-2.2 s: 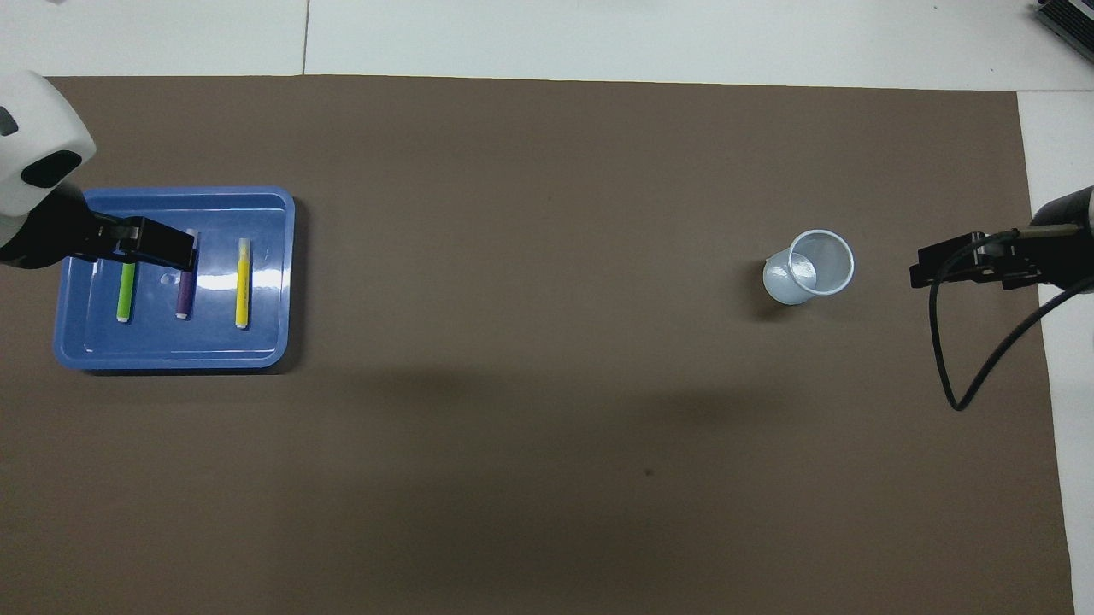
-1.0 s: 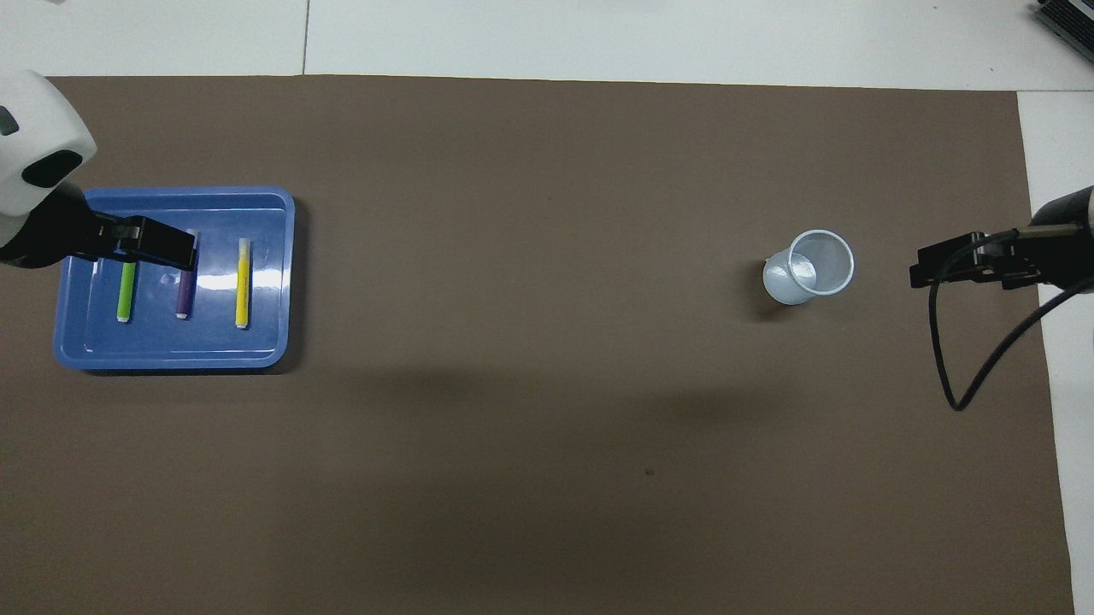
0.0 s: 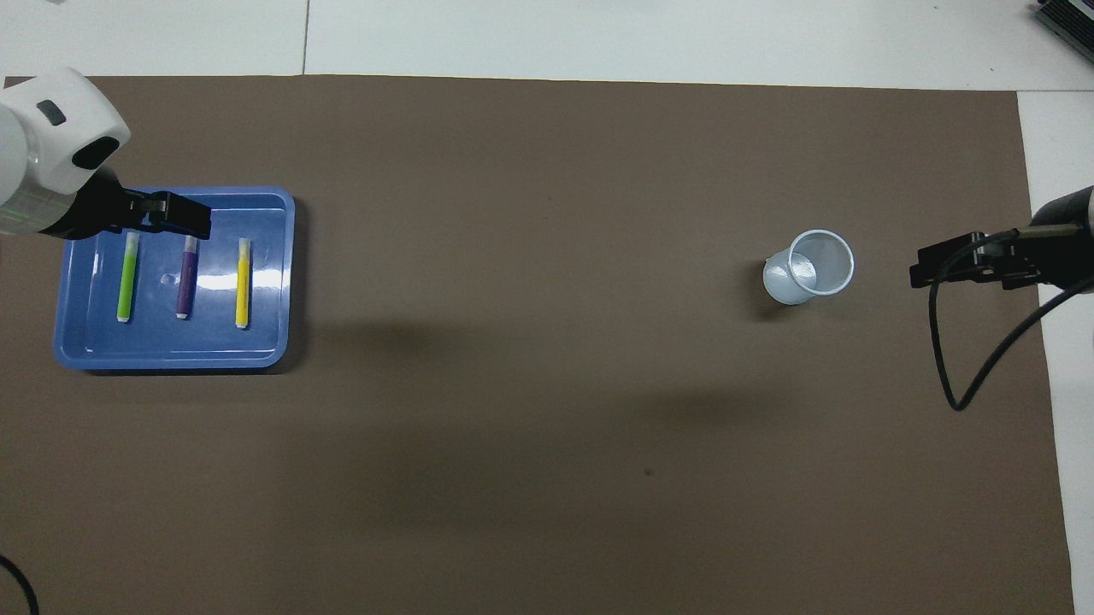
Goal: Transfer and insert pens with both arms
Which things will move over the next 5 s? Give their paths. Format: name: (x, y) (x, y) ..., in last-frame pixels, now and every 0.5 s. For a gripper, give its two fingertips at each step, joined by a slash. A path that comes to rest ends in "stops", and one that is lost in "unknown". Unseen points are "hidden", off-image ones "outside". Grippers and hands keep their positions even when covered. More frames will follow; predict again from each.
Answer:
yellow pen: (243, 284) (243, 284) (243, 284) (243, 284) (243, 284) (243, 284) (243, 284) (244, 283) (242, 278) (239, 259) (284, 253)
robot's left gripper: (202, 228)/(119, 222) (226, 221)/(154, 219) (250, 248)/(184, 249) (256, 264)/(197, 269) (261, 265)/(208, 269) (266, 266)/(215, 270) (261, 268)/(228, 270) (253, 268)/(239, 269) (247, 264)/(236, 265) (243, 245)/(232, 247) (289, 237)/(278, 243)
robot's right gripper: (1003, 279)/(917, 277) (1003, 279)/(917, 277) (1003, 279)/(917, 277) (1003, 279)/(917, 277) (1003, 279)/(917, 277) (1008, 279)/(922, 276) (1007, 279)/(921, 277) (1008, 283)/(923, 281) (1025, 308)/(941, 301) (1023, 311)/(939, 305) (1011, 326)/(928, 320)

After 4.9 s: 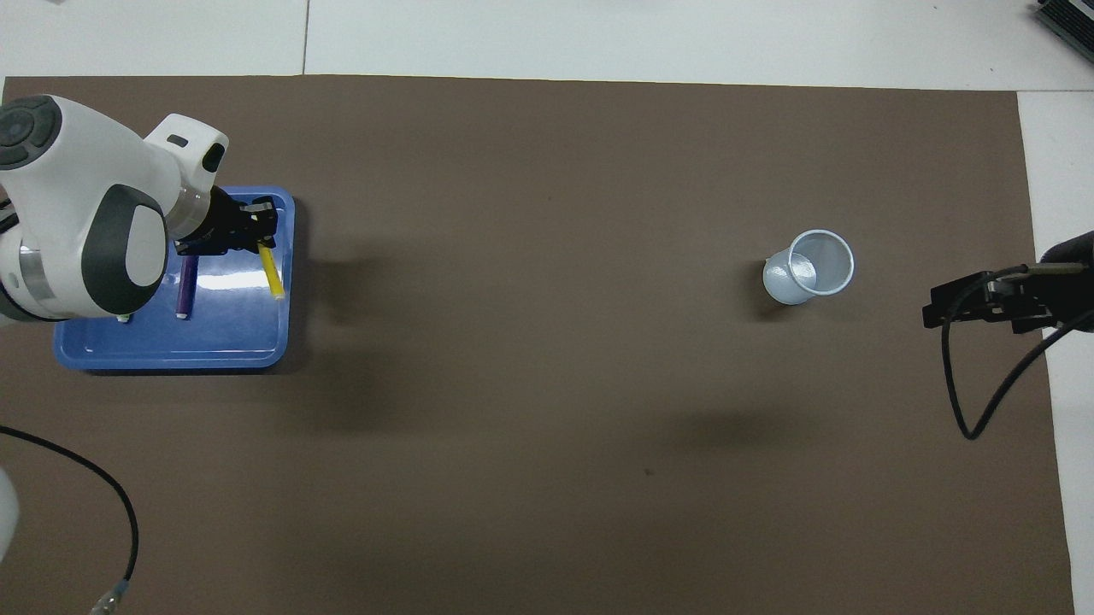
yellow pen: (265, 251) (355, 255) (446, 255) (554, 272) (627, 290) (658, 286) (674, 287) (682, 284) stops
robot's left gripper: (271, 239)/(261, 243) (357, 238)/(349, 247) (434, 241)/(429, 253) (532, 261)/(531, 275) (606, 283)/(607, 297) (641, 272)/(643, 286) (648, 274)/(651, 288) (655, 276)/(657, 290) (655, 271)/(658, 285) (656, 269)/(658, 283) (654, 261)/(661, 295)
robot's right gripper: (1013, 323)/(929, 318) (984, 329)/(907, 321) (902, 323)/(847, 304) (793, 307)/(750, 300) (757, 289)/(724, 284) (719, 281)/(684, 277) (713, 278)/(686, 274) (709, 267)/(689, 262) (705, 266)/(690, 263) (703, 264)/(697, 263) (707, 264)/(700, 263)

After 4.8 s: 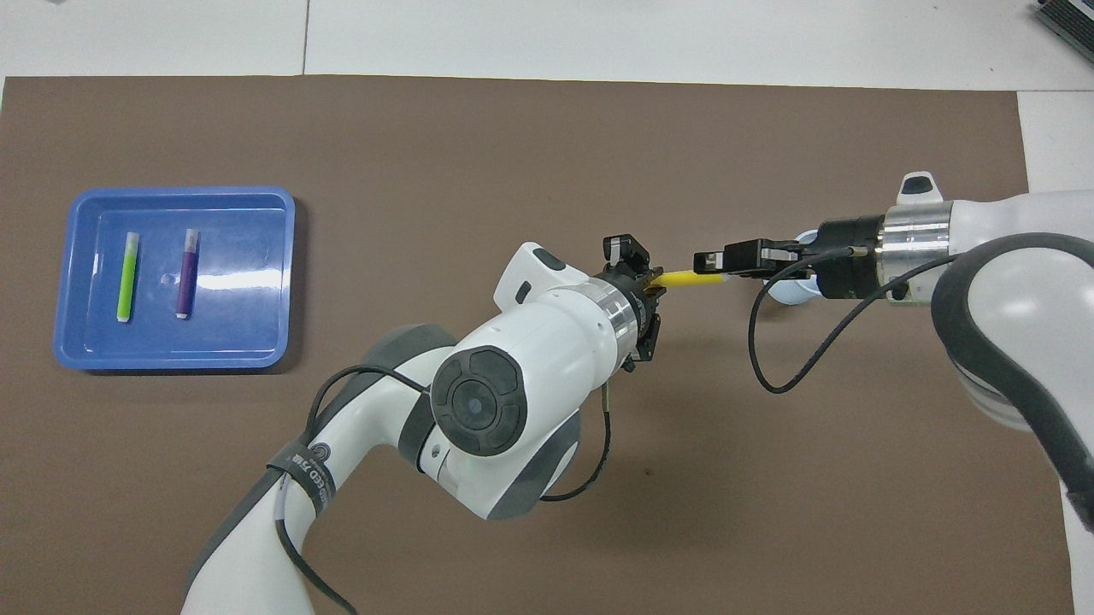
yellow pen: (682, 278) (687, 280) (743, 287) (831, 282) (846, 275) (830, 271) stops
robot's left gripper: (656, 270)/(659, 284) (650, 243)/(662, 315) (641, 234)/(655, 310) (577, 183)/(592, 263) (439, 165)/(438, 250) (334, 178)/(297, 249) (228, 220)/(158, 250) (201, 220)/(128, 223) (186, 227)/(120, 221) (188, 238)/(139, 235) (196, 250)/(152, 246)
robot's right gripper: (704, 265)/(697, 264) (715, 265)/(706, 264) (768, 268)/(758, 270) (862, 262)/(851, 267) (882, 252)/(870, 257) (856, 252)/(855, 253) (906, 245)/(854, 262) (978, 258)/(901, 277) (976, 263)/(897, 279) (972, 266)/(893, 281) (961, 269)/(883, 284)

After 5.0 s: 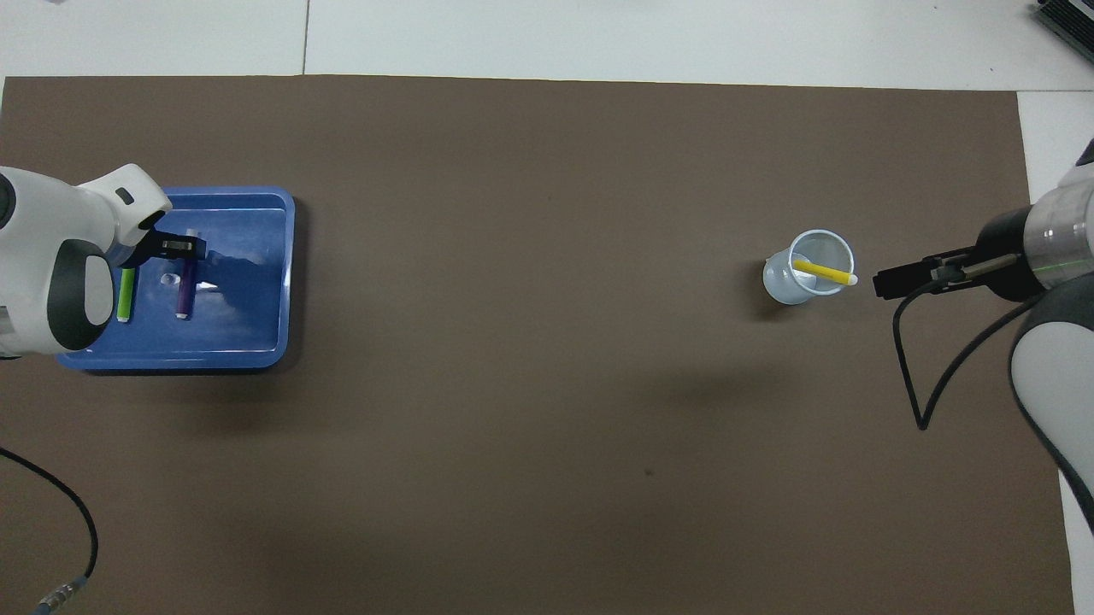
purple pen: (188, 275) (188, 275) (190, 275) (213, 248) (303, 250) (436, 264) (557, 284) (637, 303) (679, 310) (693, 301) (696, 298)
robot's left gripper: (196, 250)/(153, 247) (201, 258)/(165, 255) (196, 256)/(185, 255) (205, 224)/(194, 225) (296, 229)/(286, 235) (429, 248)/(422, 259) (543, 272)/(540, 285) (611, 294)/(609, 307) (662, 300)/(663, 314) (676, 285)/(677, 299) (679, 287)/(680, 301)
robot's right gripper: (959, 269)/(881, 285) (955, 275)/(878, 291) (957, 277)/(880, 292) (966, 282)/(889, 296) (991, 282)/(911, 298) (989, 293)/(911, 312) (909, 328)/(852, 337) (847, 316)/(802, 326) (771, 302)/(728, 312) (762, 295)/(723, 306) (750, 297)/(723, 305)

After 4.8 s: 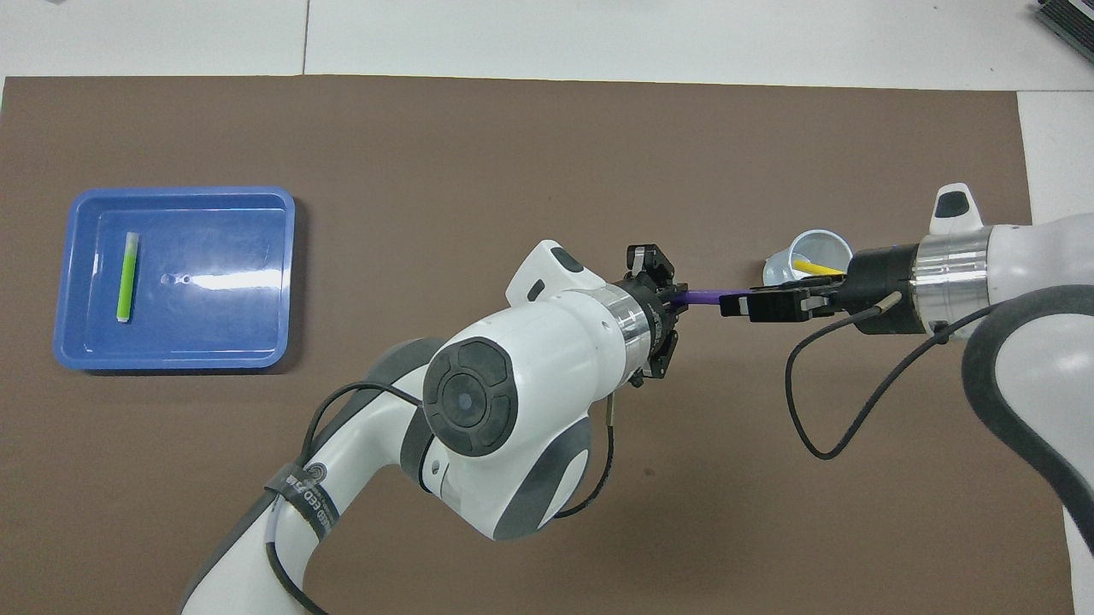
purple pen: (697, 297) (694, 301) (701, 307) (701, 306) (701, 302) (701, 299) (719, 289) (784, 285) (837, 276) (828, 276) (822, 278)
robot's left gripper: (680, 286)/(681, 300) (677, 289)/(678, 303) (683, 296)/(684, 310) (683, 294)/(684, 308) (684, 290)/(684, 304) (684, 288)/(685, 302) (674, 260)/(679, 316) (576, 216)/(583, 286) (484, 168)/(492, 246) (381, 109)/(401, 188) (361, 116)/(364, 195)
robot's right gripper: (751, 297)/(723, 305) (749, 297)/(722, 304) (732, 293)/(709, 299) (729, 294)/(710, 298) (723, 295)/(712, 297) (723, 293)/(713, 296) (737, 281)/(728, 283) (801, 277)/(789, 282) (862, 267)/(849, 273) (850, 261)/(838, 266) (867, 247)/(816, 264)

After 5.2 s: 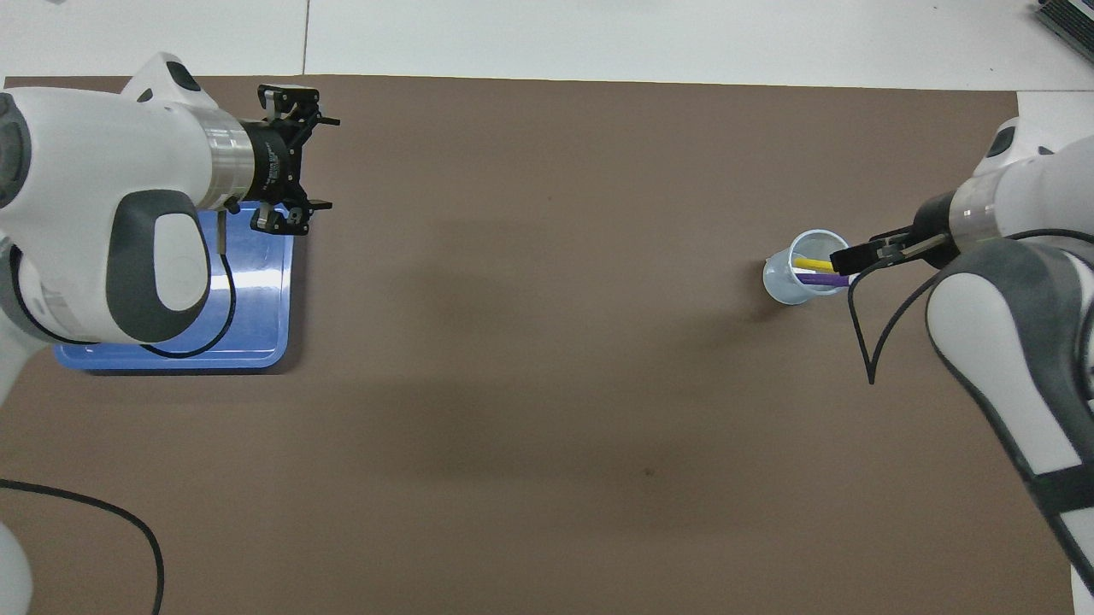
green pen: hidden (128, 277) (128, 277) (128, 277) (128, 277) (128, 277) (129, 277) (132, 278) (132, 273) (138, 253) (178, 244)
robot's left gripper: (331, 121)/(326, 198) (235, 146)/(198, 206) (169, 177)/(102, 203) (140, 205)/(69, 207) (147, 229)/(83, 222) (155, 263)/(95, 256) (152, 262)/(112, 257) (138, 258)/(127, 257) (138, 254)/(126, 253) (141, 235)/(129, 234) (201, 219)/(190, 224)
robot's right gripper: (902, 241)/(837, 261) (987, 257)/(911, 278) (985, 264)/(909, 283) (991, 270)/(915, 288) (1009, 282)/(933, 298) (1010, 286)/(933, 303) (1009, 288)/(932, 304) (1008, 289)/(932, 305) (1006, 290)/(930, 306) (1005, 291)/(929, 307) (1001, 305)/(926, 320)

